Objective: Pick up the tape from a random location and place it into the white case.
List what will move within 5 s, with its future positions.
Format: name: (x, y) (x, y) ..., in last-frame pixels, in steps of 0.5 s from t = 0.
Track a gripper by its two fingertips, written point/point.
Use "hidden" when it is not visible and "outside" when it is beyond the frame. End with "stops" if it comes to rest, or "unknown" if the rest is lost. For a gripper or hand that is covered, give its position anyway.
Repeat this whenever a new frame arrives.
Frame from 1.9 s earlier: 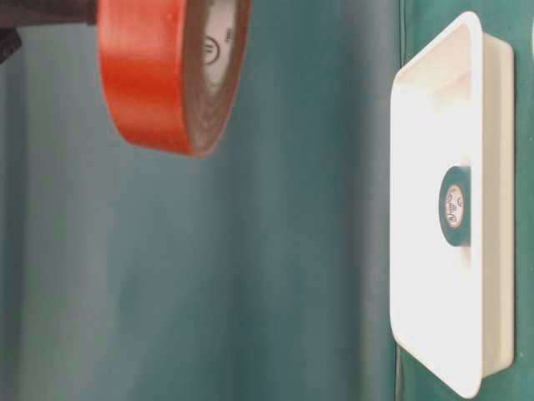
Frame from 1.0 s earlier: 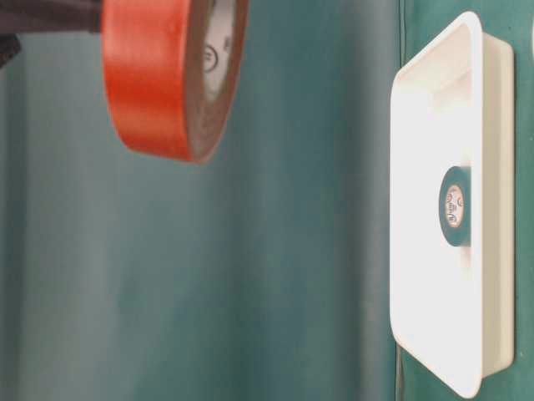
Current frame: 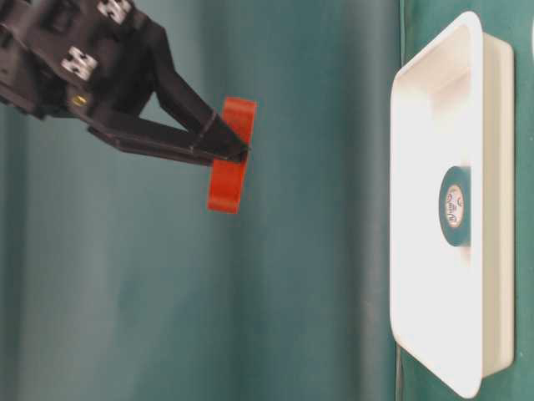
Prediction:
red tape roll: (232, 155) (239, 141) (248, 133) (253, 129) (255, 128) (291, 122) (362, 120) (419, 124) (447, 125) (453, 124) (453, 124)
robot's right gripper: (195, 165)/(197, 163) (220, 155)/(218, 146) (227, 151)/(225, 141) (231, 149)/(228, 140) (231, 149)/(228, 140) (254, 142)/(250, 133) (363, 151)/(353, 142) (420, 162)/(408, 153) (430, 161)/(417, 152) (440, 168)/(409, 146) (316, 142)/(299, 122)

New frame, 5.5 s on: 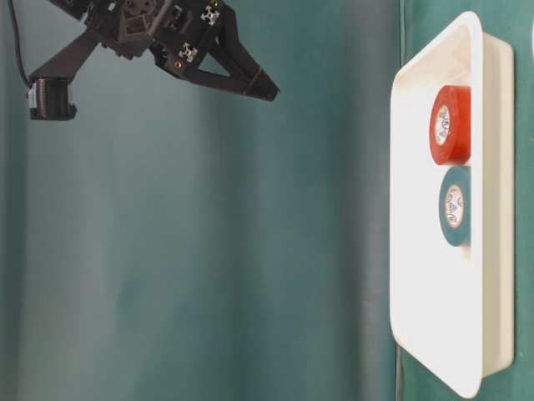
robot's left gripper: outside outside outside outside outside outside outside outside outside (268, 280)/(265, 314) (261, 128)/(256, 109)
robot's right gripper: (241, 109)/(231, 91) (228, 132)/(223, 126) (213, 87)/(212, 98) outside outside outside outside stops

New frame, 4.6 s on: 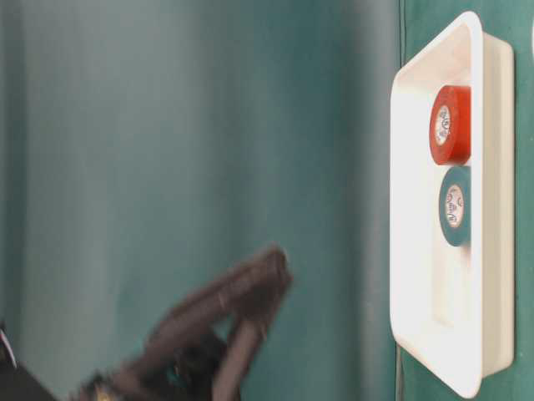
robot's left gripper: (259, 244)/(253, 265) (263, 103)/(260, 75) (262, 43)/outside (285, 36)/outside (308, 23)/outside (310, 23)/outside (311, 24)/outside (325, 23)/outside (432, 24)/outside outside outside

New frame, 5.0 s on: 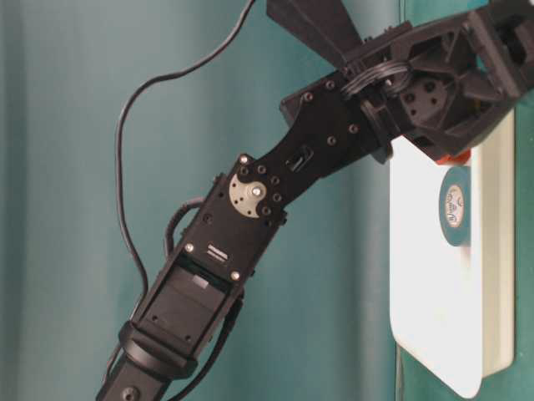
white tape roll: hidden hidden hidden hidden hidden (387, 52) (310, 58) (277, 52) (249, 48) (257, 88) (255, 210)
robot's left gripper: outside outside outside outside (527, 14)/outside (364, 34)/(372, 21) (269, 32)/(270, 21) (224, 23)/(222, 11) (224, 23)/(222, 11) (241, 56)/(240, 48) (245, 204)/(244, 209)

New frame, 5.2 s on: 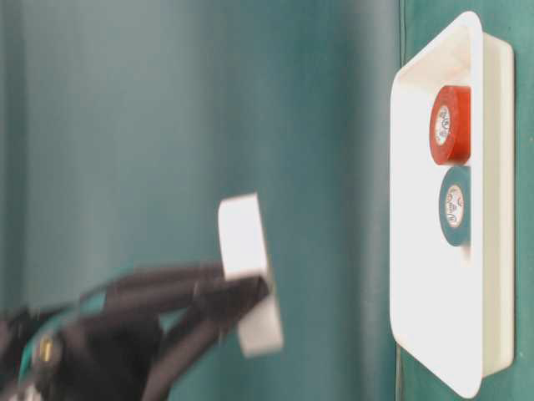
white tape roll: (250, 275) (249, 394) (248, 398) (263, 328) (262, 323) (261, 324) (267, 323) (297, 315) (339, 308) (389, 302) (438, 295)
robot's left gripper: (233, 275)/(231, 287) outside outside (253, 320)/(253, 326) (253, 312)/(253, 310) (253, 312)/(254, 310) (253, 312)/(254, 310) (264, 299)/(265, 296) (349, 294)/(353, 289) (405, 284)/(411, 278) (435, 280)/(443, 274)

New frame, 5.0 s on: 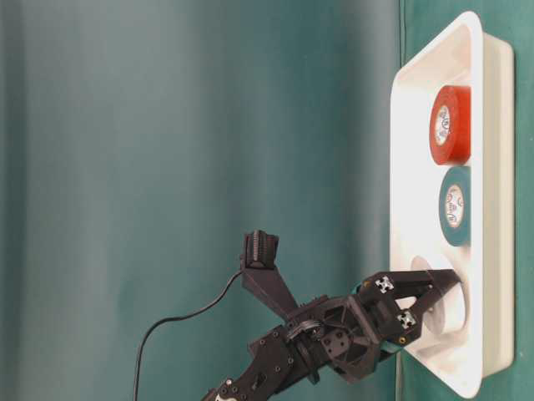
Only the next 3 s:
white tape roll: (438, 295) (443, 294) (448, 293) stops
robot's left gripper: (435, 280)/(443, 274) (427, 286)/(450, 264) (415, 288)/(439, 264) (289, 295)/(294, 273) (286, 306)/(292, 289) (286, 287)/(293, 296) (260, 296)/(260, 309)

